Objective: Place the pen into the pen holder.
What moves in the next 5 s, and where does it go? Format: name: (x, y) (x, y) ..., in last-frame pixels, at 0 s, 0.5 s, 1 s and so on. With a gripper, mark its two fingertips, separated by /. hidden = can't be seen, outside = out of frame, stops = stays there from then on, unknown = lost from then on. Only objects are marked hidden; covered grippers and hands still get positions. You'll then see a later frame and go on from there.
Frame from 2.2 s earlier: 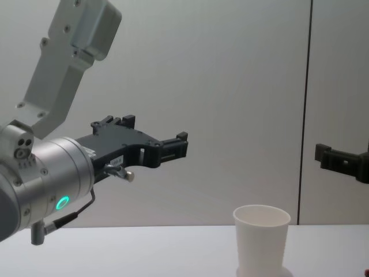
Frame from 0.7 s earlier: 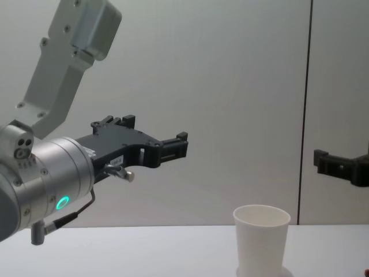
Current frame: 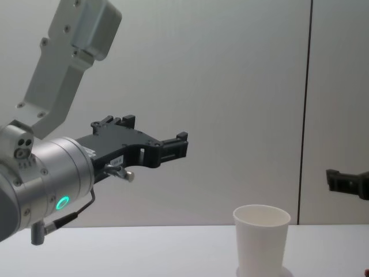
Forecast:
right gripper: (330, 177)/(368, 170) (349, 192)/(368, 186) (366, 215)/(368, 211) (368, 231)/(368, 228) (365, 242)/(368, 240) (361, 251)/(368, 251) (359, 262)/(368, 262) (356, 270)/(368, 270) (355, 274)/(368, 274) (359, 274)/(368, 273) (359, 268)/(368, 267)

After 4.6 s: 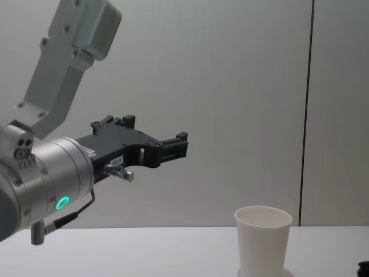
black marker with red ends: hidden (366, 272) (365, 256) (363, 228) (353, 200) (324, 165) (290, 144) (269, 146) (259, 156) (257, 165) (259, 173)
right gripper: (360, 274)/(368, 272) (358, 267)/(368, 265) (355, 244)/(365, 243) (348, 210)/(358, 208) (333, 171)/(343, 168) (305, 132)/(317, 128) (273, 110)/(285, 106) (253, 111)/(265, 108) (243, 121)/(256, 117) (242, 129)/(254, 126) (244, 137)/(256, 133)

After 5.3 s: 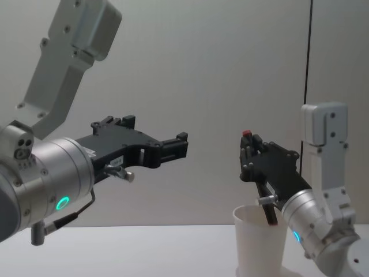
black marker with red ends: (260, 178) (259, 198) (251, 230) stops
right gripper: (244, 142)/(257, 138) (243, 150)/(259, 147) (232, 156)/(268, 148) (232, 159)/(277, 149) (246, 156)/(291, 147) (267, 154)/(313, 146) (299, 159)/(347, 149) (332, 170)/(366, 161) outside outside outside

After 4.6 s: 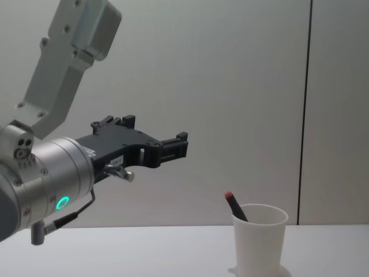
left gripper: (130, 121)/(183, 141) (123, 126)/(177, 144) (116, 132)/(170, 147) (108, 137)/(164, 150) (104, 172)/(158, 183) (104, 217)/(158, 224) (104, 240)/(157, 247) (105, 257)/(156, 265) (109, 270)/(158, 276) (117, 276)/(165, 276) (124, 276)/(171, 276)

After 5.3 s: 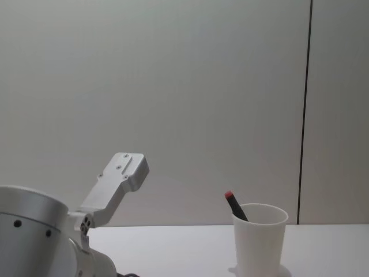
black and silver pen: hidden hidden hidden hidden hidden (120, 268) (113, 233) (135, 195) (166, 158) (200, 128) (244, 122)
left gripper: (127, 276)/(173, 276) (128, 276)/(171, 276) (133, 276)/(160, 276) (137, 276)/(144, 276) (132, 276)/(139, 276) (121, 276)/(128, 276) (108, 240)/(117, 243) (127, 202)/(137, 207) (153, 167)/(164, 172) (184, 137)/(195, 142) (226, 131)/(238, 138)

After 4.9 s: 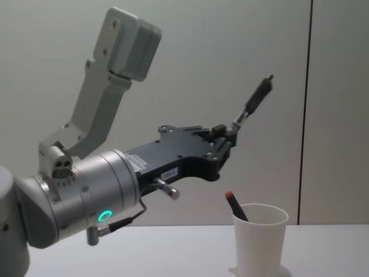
black and silver pen: (238, 122) (269, 124) (293, 135) (310, 145) (320, 149) (324, 150) stops
left gripper: (220, 131)/(232, 137) (249, 132)/(261, 140) (271, 142)/(284, 151) (287, 152)/(300, 160) (297, 155)/(311, 164) (302, 156)/(315, 165) stops

